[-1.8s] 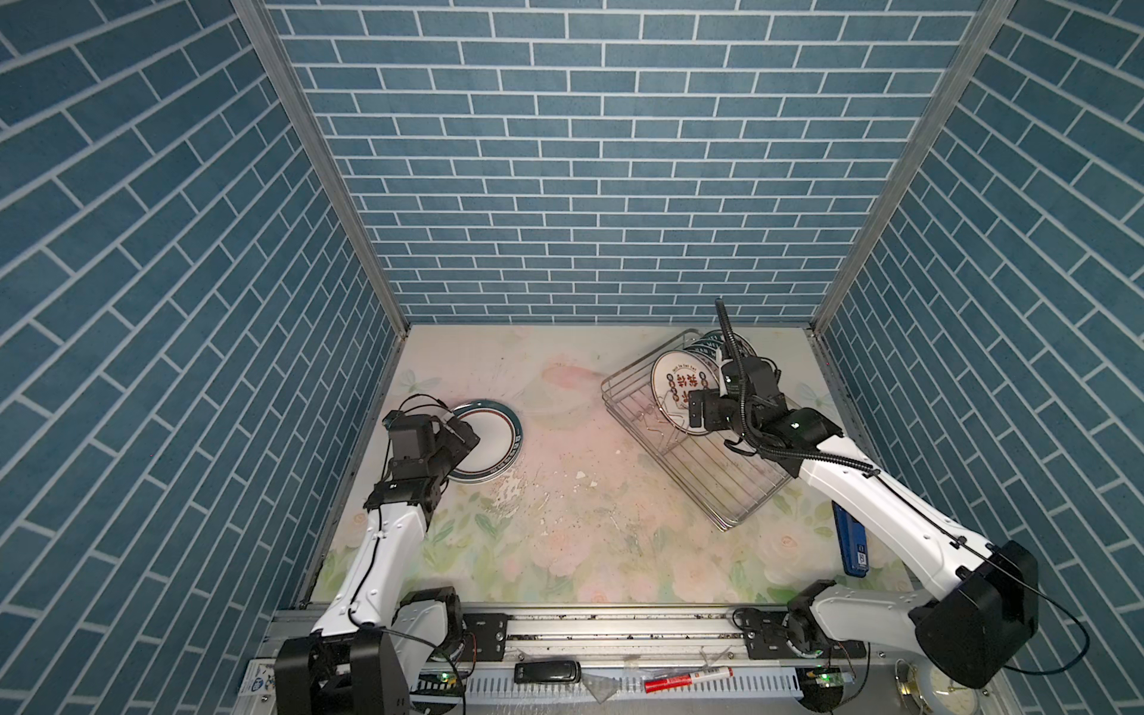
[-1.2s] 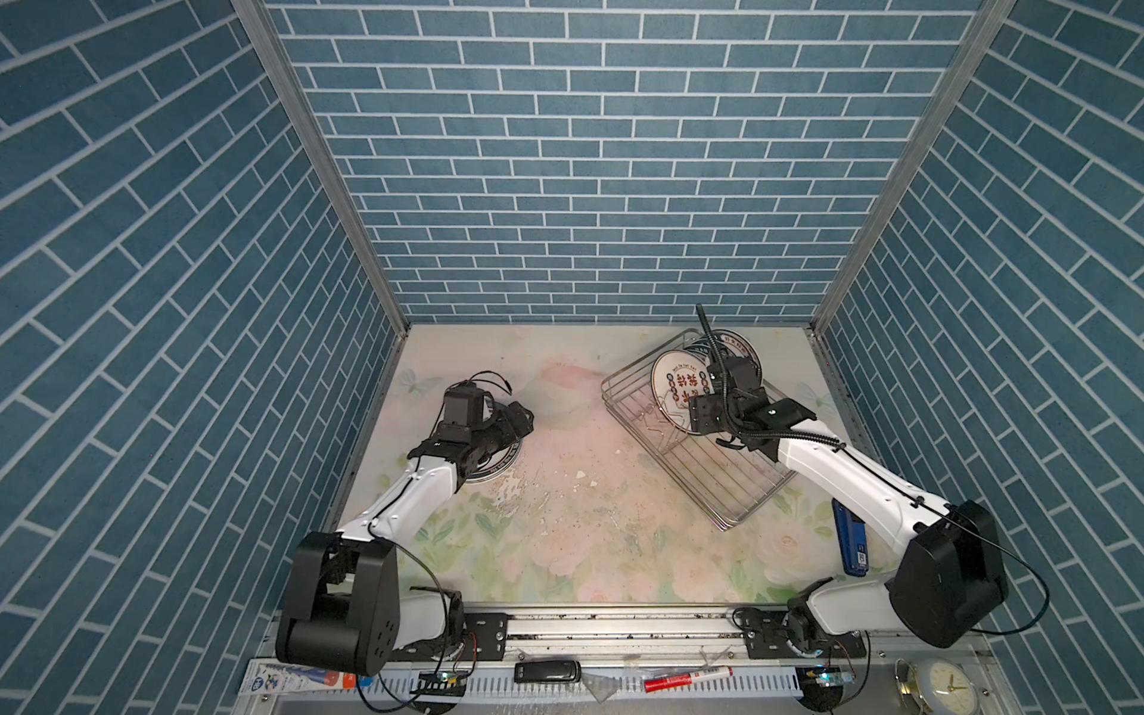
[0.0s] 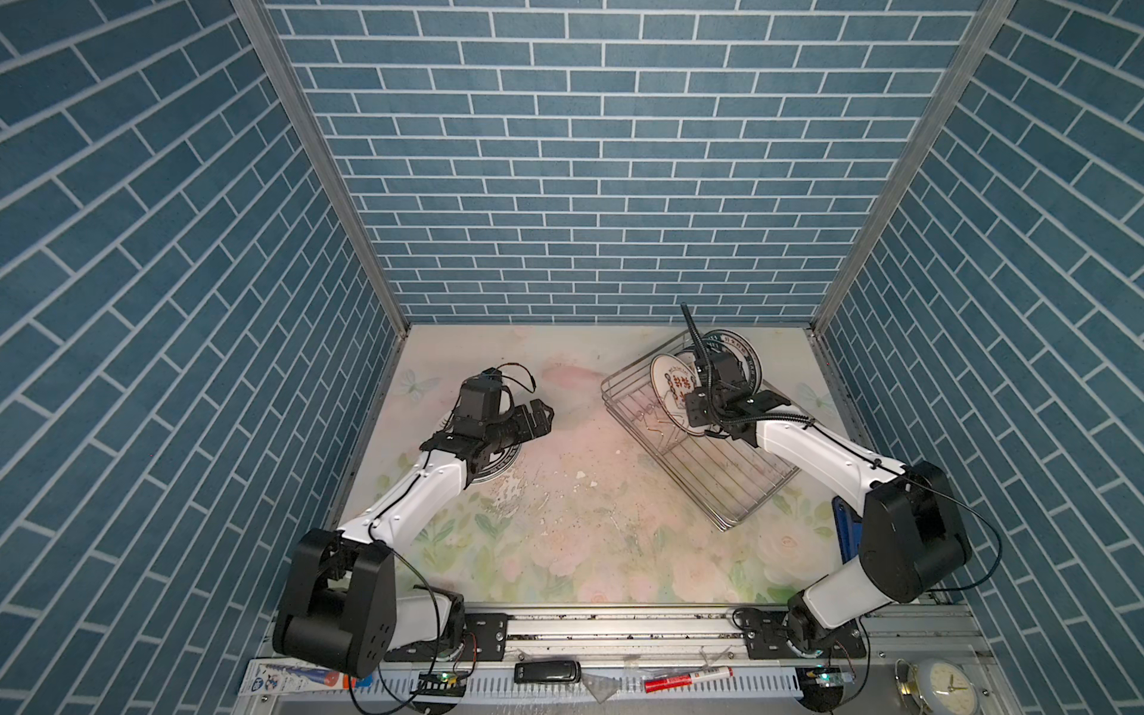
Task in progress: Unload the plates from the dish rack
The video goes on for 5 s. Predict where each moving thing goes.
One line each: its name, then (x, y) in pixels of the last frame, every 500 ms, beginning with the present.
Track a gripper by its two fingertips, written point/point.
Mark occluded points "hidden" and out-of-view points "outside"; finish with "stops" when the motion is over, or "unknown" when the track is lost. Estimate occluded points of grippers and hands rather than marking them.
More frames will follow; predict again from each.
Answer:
white plate with red characters: (681, 393) (681, 391) (687, 378) (692, 364) (666, 375) (638, 395) (609, 395) (598, 401) (592, 404) (601, 401) (602, 399)
robot's left gripper: (517, 425)/(553, 412) (520, 428)/(556, 415) (530, 420)/(570, 411) (515, 410)/(558, 408) (515, 408)/(558, 407) (512, 414)/(555, 413) (529, 416)/(570, 417) (541, 415)/(571, 414) (554, 414)/(568, 413) (567, 405)/(570, 405) (569, 405)/(571, 405)
robot's right gripper: (696, 401)/(703, 400) (698, 400)/(702, 399) (705, 388)/(709, 387) (711, 381)/(715, 380) (684, 387)/(687, 386) (658, 412)/(661, 411) (627, 410)/(629, 410) (613, 415)/(615, 416) (608, 420)/(609, 421) (612, 416)/(617, 419) (611, 414)/(620, 419)

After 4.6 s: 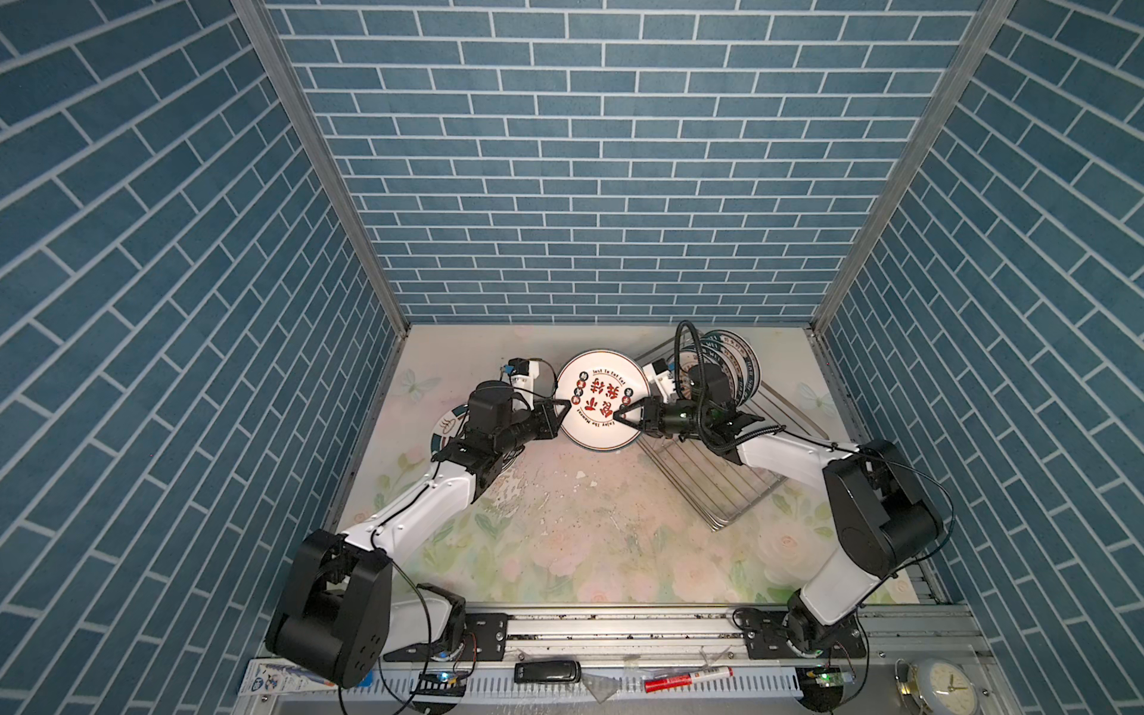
white plate with red characters: (602, 400) (602, 399) (594, 403) (570, 400) (527, 395) (478, 420) (460, 438) (458, 439) (461, 437) (463, 435) (472, 440)
robot's left gripper: (568, 405)/(571, 405) (568, 404)/(571, 404) (559, 408)/(561, 407) (538, 410)/(540, 410) (498, 412)/(500, 411) (451, 436)/(454, 434) (436, 458)/(439, 456) (436, 460)/(438, 458) (440, 458)/(442, 456) (442, 455)/(444, 452) (444, 471)/(451, 461)
robot's right gripper: (612, 416)/(618, 419) (611, 414)/(620, 419) (612, 412)/(622, 416) (619, 411)/(632, 413) (645, 399)/(668, 394) (670, 387)/(711, 381) (675, 384)/(718, 379) (671, 387)/(713, 382) stops

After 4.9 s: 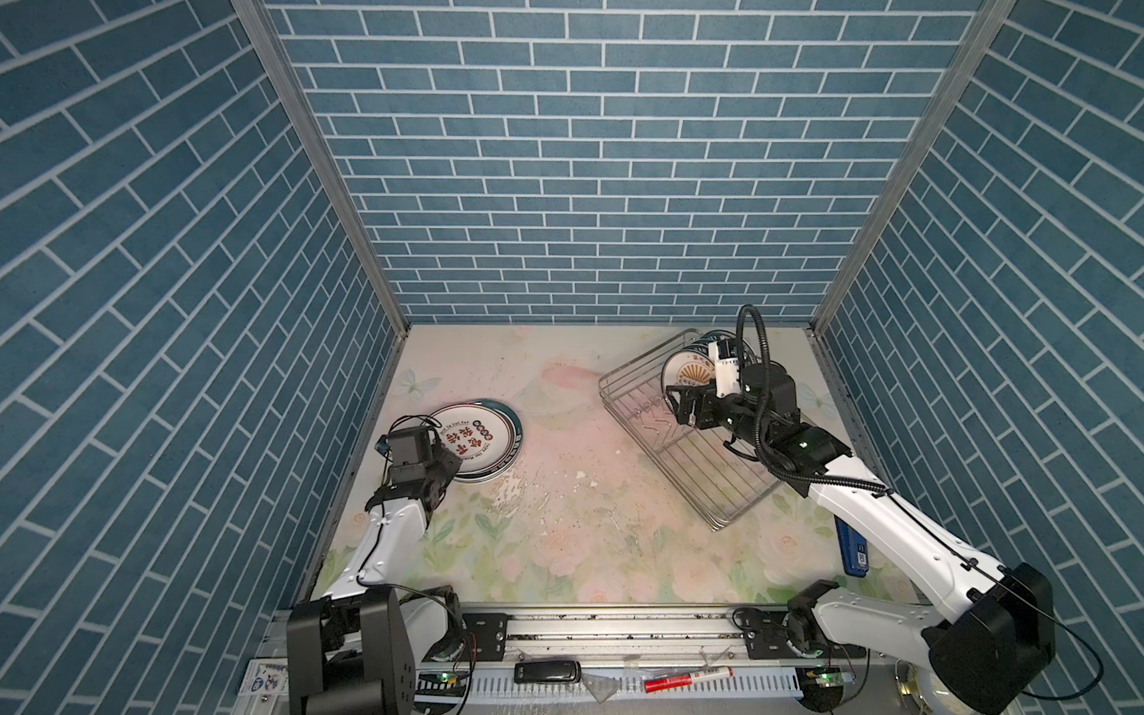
robot's left gripper: (443, 467)/(449, 459) (441, 475)/(451, 461) (435, 473)/(462, 442) (490, 428)/(529, 411) (514, 423)/(556, 417) (508, 421)/(551, 415) (511, 421)/(554, 416) stops
robot's right gripper: (667, 389)/(708, 383) (667, 389)/(708, 383) (672, 394)/(714, 388) (688, 402)/(732, 400) (692, 387)/(728, 387) (694, 388)/(725, 389) (695, 389)/(722, 389) (699, 386)/(714, 387) (700, 384)/(709, 383) stops

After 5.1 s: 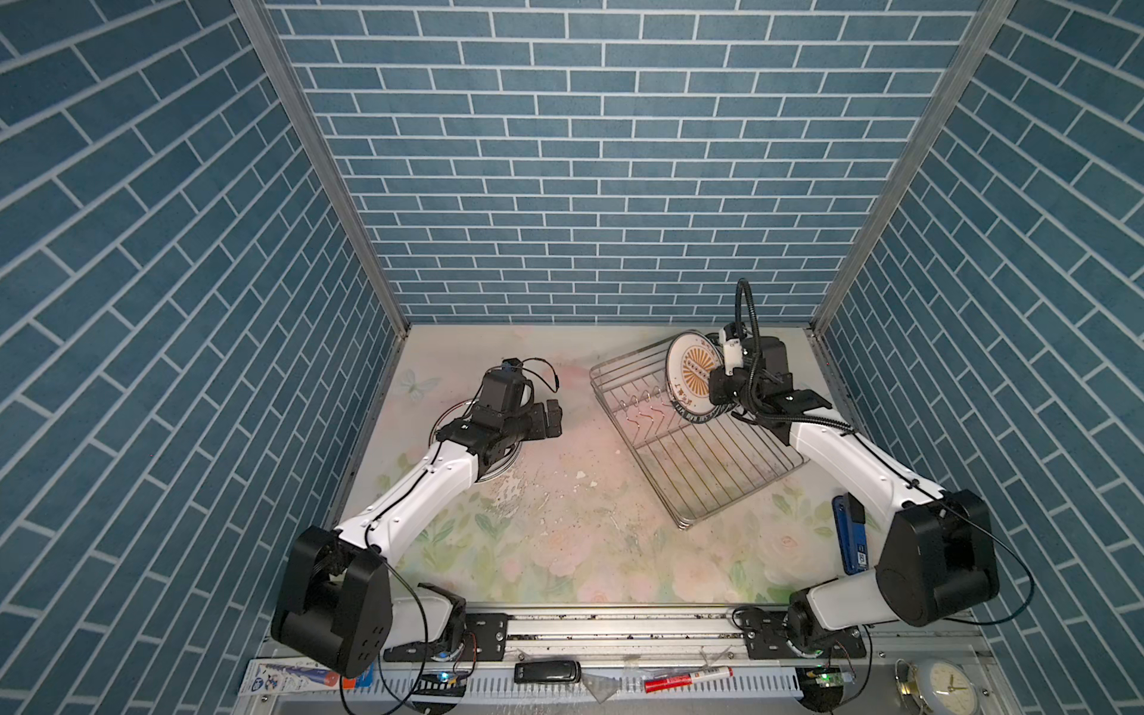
orange sunburst plate: (695, 374) (693, 370) (667, 383) (638, 398) (617, 402) (614, 404) (619, 403) (610, 404) (556, 402) (547, 418) (556, 429)
robot's left gripper: (519, 416)/(561, 412) (516, 419)/(558, 414) (541, 414)/(579, 414) (553, 415)/(588, 415) (563, 414)/(589, 413) (582, 414)/(588, 413) (591, 406)/(592, 406) (579, 409)/(581, 408) (531, 414)/(532, 413) (523, 425)/(525, 424) (535, 443)/(537, 442)
robot's right gripper: (711, 374)/(714, 373) (715, 373)/(718, 373) (691, 393)/(693, 393) (660, 405)/(661, 406) (640, 405)/(641, 405) (634, 408)/(635, 409) (634, 404)/(638, 406) (632, 403)/(643, 407) (651, 394)/(665, 396) (658, 391)/(673, 394) (664, 388)/(679, 391)

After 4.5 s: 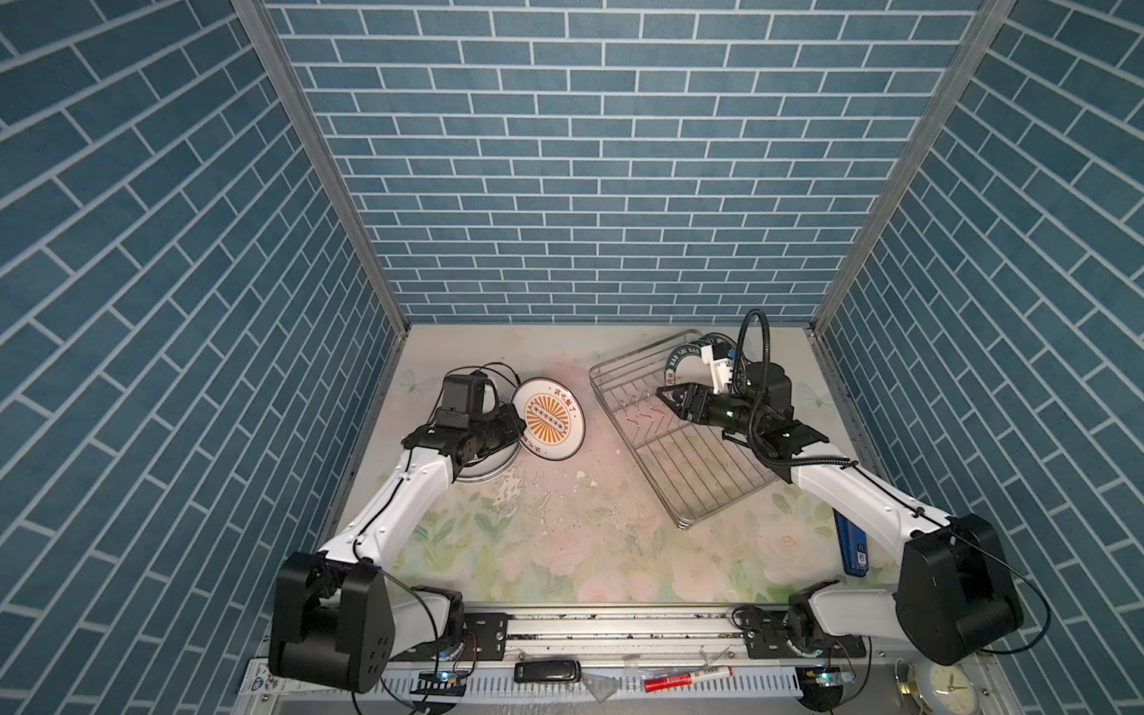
orange sunburst plate: (547, 418) (556, 429) (565, 439) (569, 444) (572, 445) (574, 445) (576, 445) (588, 445) stops
wire dish rack: (695, 425) (695, 425) (695, 425) (695, 425) (695, 425) (695, 425) (703, 422) (719, 415) stops
robot's left gripper: (523, 425)/(525, 424) (535, 443)/(537, 442) (543, 448)/(545, 447) (546, 447)/(548, 446) (547, 446)/(548, 445) (548, 446)/(550, 445) (550, 448)/(552, 447) (563, 445)/(565, 444) (571, 444)/(573, 443) (560, 453)/(568, 449) (554, 458)/(565, 453)
robot's right gripper: (658, 391)/(673, 394) (664, 388)/(679, 391) (665, 388)/(679, 392) (656, 400)/(669, 405) (614, 421)/(630, 419) (603, 448)/(623, 443) (606, 444)/(628, 438) (622, 434)/(645, 430) stops

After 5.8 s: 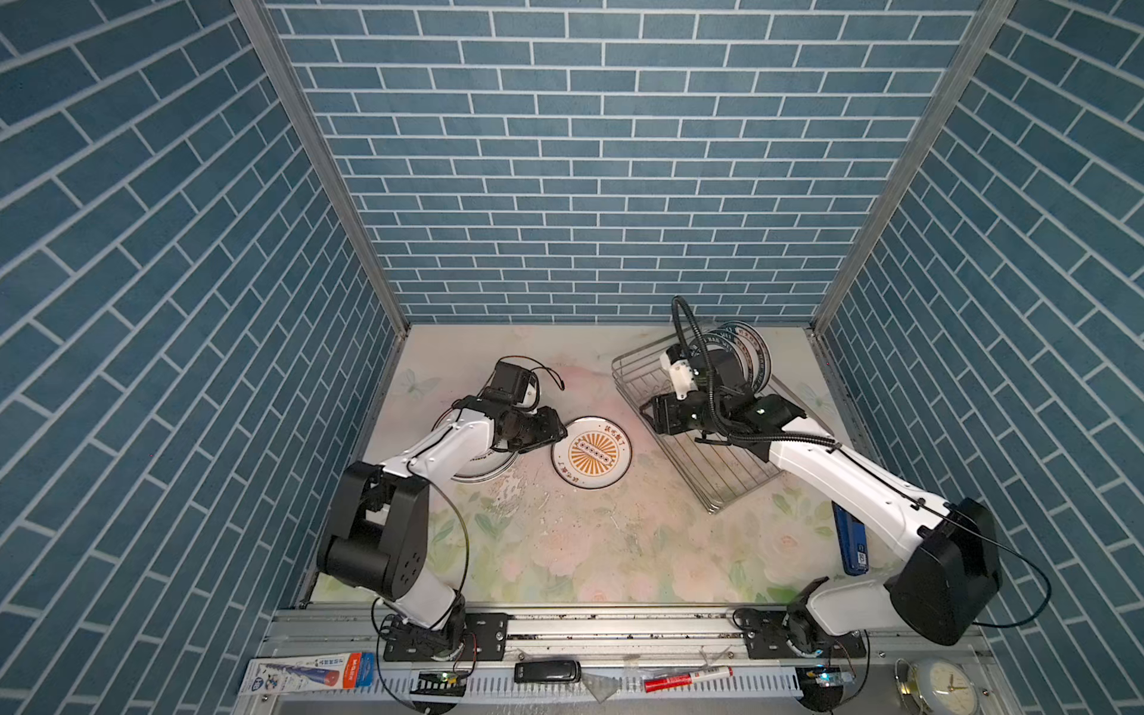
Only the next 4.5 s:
white plate with lettered green rim: (715, 374) (715, 374) (715, 374) (715, 374) (713, 372) (713, 370) (722, 360) (731, 349) (700, 369) (669, 379)
robot's left gripper: (547, 441)/(567, 434) (562, 427)/(597, 425) (556, 421)/(595, 417) (552, 420)/(592, 422) (533, 410)/(576, 414) (535, 411)/(578, 417) (550, 419)/(590, 425) (549, 416)/(590, 419) (538, 418)/(579, 420) (551, 421)/(589, 425)
robot's right gripper: (642, 410)/(667, 405) (710, 384)/(738, 384) (722, 381)/(748, 383) (722, 374)/(747, 376) (718, 375)/(734, 375) (720, 376)/(725, 376) (729, 368)/(733, 368) (747, 354)/(752, 354) (713, 389)/(716, 389) (679, 393)/(680, 395)

